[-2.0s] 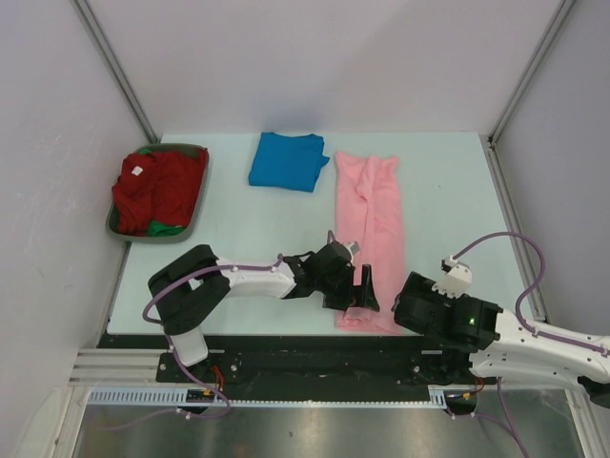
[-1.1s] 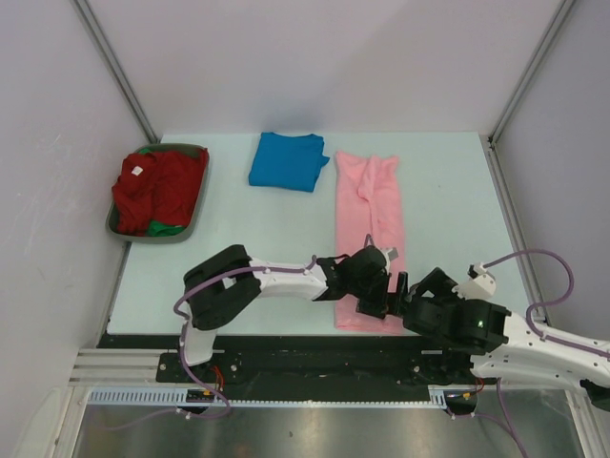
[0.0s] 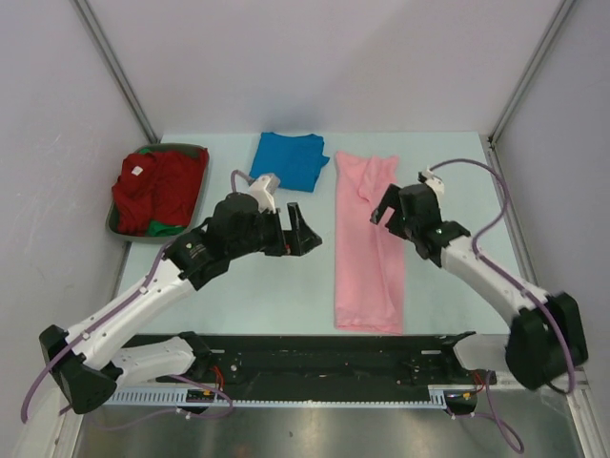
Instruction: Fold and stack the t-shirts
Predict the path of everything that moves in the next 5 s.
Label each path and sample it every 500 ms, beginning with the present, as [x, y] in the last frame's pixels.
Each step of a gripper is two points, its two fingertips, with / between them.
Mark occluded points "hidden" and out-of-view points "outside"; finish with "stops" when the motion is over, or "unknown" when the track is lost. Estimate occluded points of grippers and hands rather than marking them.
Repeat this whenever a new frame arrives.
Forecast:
robot's left gripper: [292, 239]/[321, 240] [289, 260]/[317, 260] [291, 258]/[318, 258] [292, 259]/[319, 259] [294, 259]/[320, 259] [299, 261]/[324, 260] stops
robot's right gripper: [374, 214]/[403, 227] [343, 185]/[367, 196] [331, 185]/[356, 195] [363, 186]/[390, 196] [383, 169]/[410, 182] [359, 163]/[378, 180] [347, 164]/[364, 181] [358, 166]/[379, 182] [367, 167]/[392, 180] [362, 149]/[387, 159] [363, 163]/[386, 170]

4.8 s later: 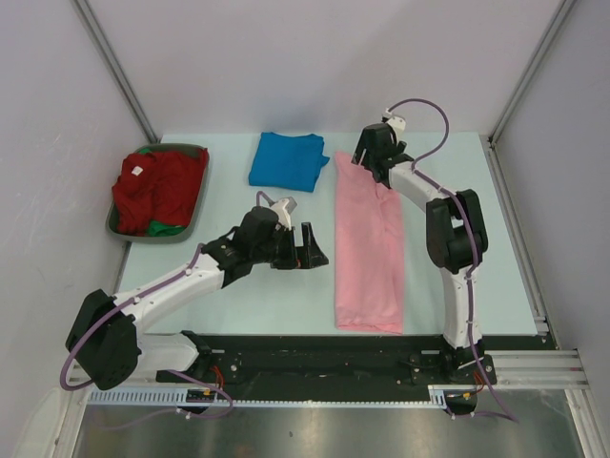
robot's left gripper: [301, 261]/[327, 260] [300, 262]/[326, 261] [300, 262]/[326, 261] [300, 262]/[326, 262] [300, 262]/[325, 261] [299, 263]/[325, 262] [298, 263]/[324, 262] [299, 264]/[324, 263] [298, 267]/[323, 266] [313, 306]/[336, 310] [326, 318]/[351, 319]
robot's right gripper: [361, 157]/[384, 164] [367, 167]/[388, 173] [370, 172]/[386, 176] [373, 176]/[382, 178] [375, 176]/[380, 177] [378, 180]/[381, 181] [383, 183]/[383, 183] [399, 185]/[399, 185] [397, 182]/[425, 193] [404, 217]/[436, 229] [414, 243]/[446, 256]

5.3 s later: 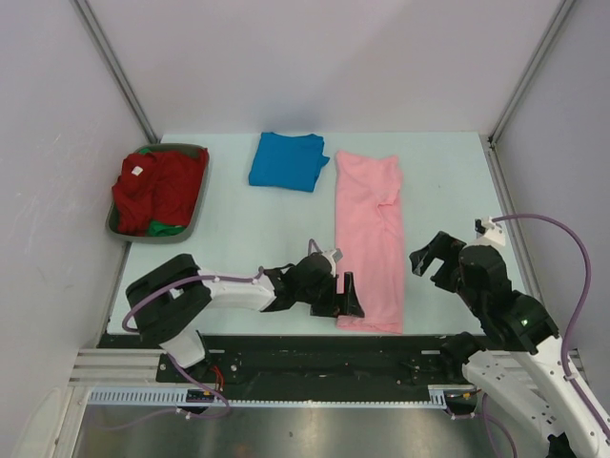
pink t-shirt: [369, 242] [370, 246] [369, 247] [366, 245] [366, 245] [365, 246] [362, 248] [361, 246] [362, 235] [363, 229] [363, 227]
robot's left gripper: [339, 315]/[363, 315] [355, 323]/[355, 323] [340, 320]/[340, 320] [335, 315]/[335, 315] [333, 317]/[333, 317] [331, 318]/[331, 318] [326, 322]/[326, 322] [329, 320]/[329, 320] [330, 285]/[330, 285] [342, 263]/[342, 263] [346, 246]/[346, 246]
robot's right gripper: [412, 254]/[444, 267] [410, 260]/[441, 272] [394, 290]/[425, 304] [381, 317]/[408, 332] [380, 322]/[401, 335] [377, 328]/[392, 338] [383, 330]/[383, 330] [376, 314]/[376, 314] [382, 298]/[382, 298] [396, 279]/[396, 279] [397, 263]/[397, 263]

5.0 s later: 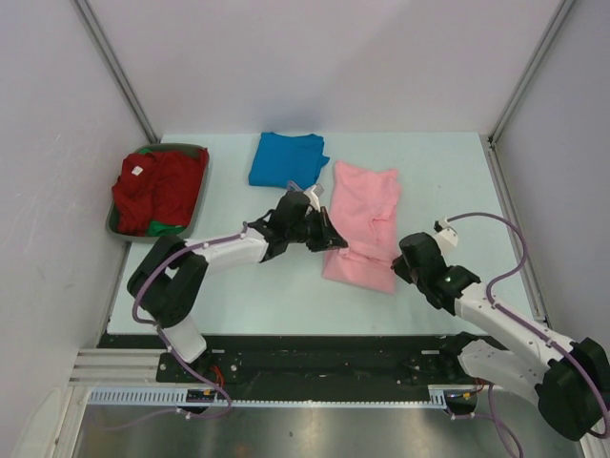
robot's left gripper: [346, 244]/[346, 244] [343, 240]/[343, 240] [325, 189]/[343, 176] [306, 232]/[327, 222] [308, 275]/[330, 269] [307, 274]/[329, 269] [303, 274]/[326, 269] [301, 269]/[324, 265] [306, 276]/[330, 270] [328, 268]/[347, 264] [338, 269]/[338, 269]
robot's right gripper: [396, 261]/[396, 261] [393, 251]/[393, 251] [389, 189]/[403, 206] [382, 193]/[408, 209] [355, 235]/[382, 244] [333, 215]/[359, 225] [330, 202]/[357, 210] [363, 182]/[396, 191] [399, 239]/[430, 251] [403, 257]/[434, 269] [395, 270]/[425, 282]

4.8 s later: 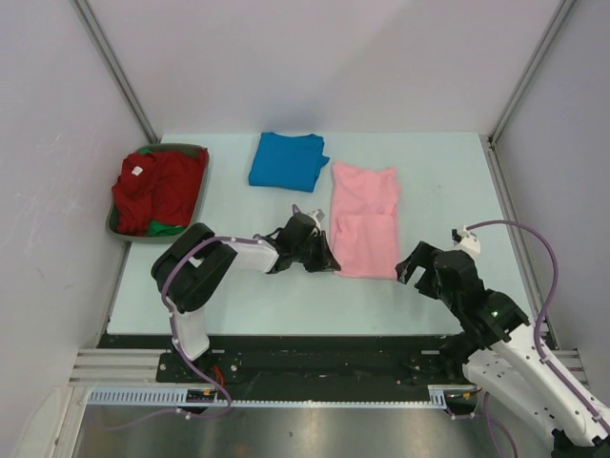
pink t-shirt: [365, 221] [363, 227] [358, 235] [352, 247] [346, 257] [337, 268] [334, 256] [335, 248] [335, 244] [334, 240] [333, 237]
robot's left gripper: [339, 269]/[339, 269] [334, 277]/[334, 277] [334, 279]/[334, 279] [334, 284]/[334, 284] [327, 319]/[327, 319] [317, 326]/[317, 326] [317, 277]/[317, 277] [315, 241]/[315, 241] [305, 224]/[305, 224] [295, 215]/[317, 204] [286, 191]/[310, 182]
robot's right gripper: [398, 266]/[428, 279] [386, 279]/[411, 291] [385, 282]/[399, 289] [391, 285]/[391, 285] [386, 302]/[386, 302] [373, 314]/[373, 314] [362, 267]/[362, 267] [357, 228]/[357, 228] [355, 211]/[355, 211] [345, 195]/[364, 204] [348, 166]/[376, 174]

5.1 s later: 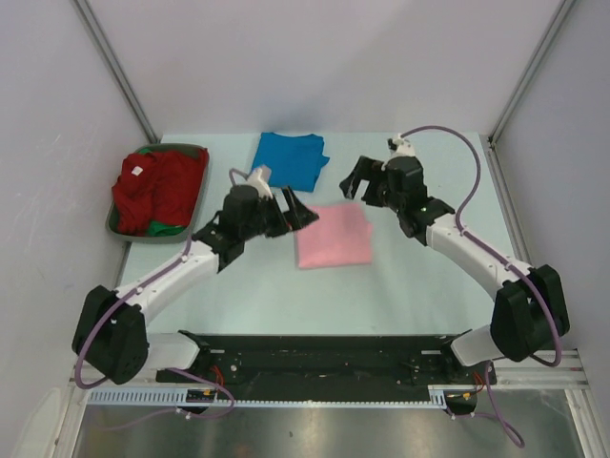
pink t-shirt: [333, 236] [333, 236] [333, 236] [333, 236] [333, 236] [333, 236] [333, 237] [332, 251] [331, 257] [330, 264] [330, 271]
robot's left gripper: [292, 222]/[316, 215] [278, 284]/[296, 271] [278, 291]/[292, 275] [271, 296]/[290, 281] [255, 298]/[278, 284] [256, 287]/[277, 271] [257, 284]/[277, 269] [269, 287]/[285, 272] [279, 290]/[291, 272] [293, 295]/[305, 275] [301, 284]/[312, 265]
robot's right gripper: [341, 184]/[370, 190] [335, 259]/[367, 254] [331, 290]/[356, 266] [337, 288]/[346, 260] [340, 284]/[345, 258] [343, 268]/[350, 244] [342, 259]/[342, 259] [343, 272]/[343, 272] [343, 276]/[343, 276] [340, 279]/[341, 279] [339, 287]/[339, 286]

